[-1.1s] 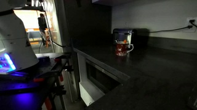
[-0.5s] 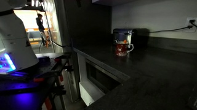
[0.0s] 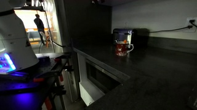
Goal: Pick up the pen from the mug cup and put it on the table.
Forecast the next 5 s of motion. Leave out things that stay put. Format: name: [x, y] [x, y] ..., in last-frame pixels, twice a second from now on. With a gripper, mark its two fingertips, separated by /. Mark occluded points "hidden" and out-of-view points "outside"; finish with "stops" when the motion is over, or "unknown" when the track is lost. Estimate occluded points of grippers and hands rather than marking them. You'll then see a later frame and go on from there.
orange pen with white end: [122, 47] [122, 47] [122, 47] [122, 47] [122, 47] [122, 47] [122, 46] [123, 40] [127, 28] [127, 44] [123, 56]
gripper: [103, 3]/[98, 7] [117, 24]/[108, 23] [122, 36]/[112, 33] [124, 40]/[117, 37] [125, 41]/[118, 39] [125, 45]/[120, 43] [124, 46]/[121, 45] [126, 40]/[124, 39] [130, 27]/[128, 27] [129, 44]/[128, 43] [126, 57]/[125, 55]

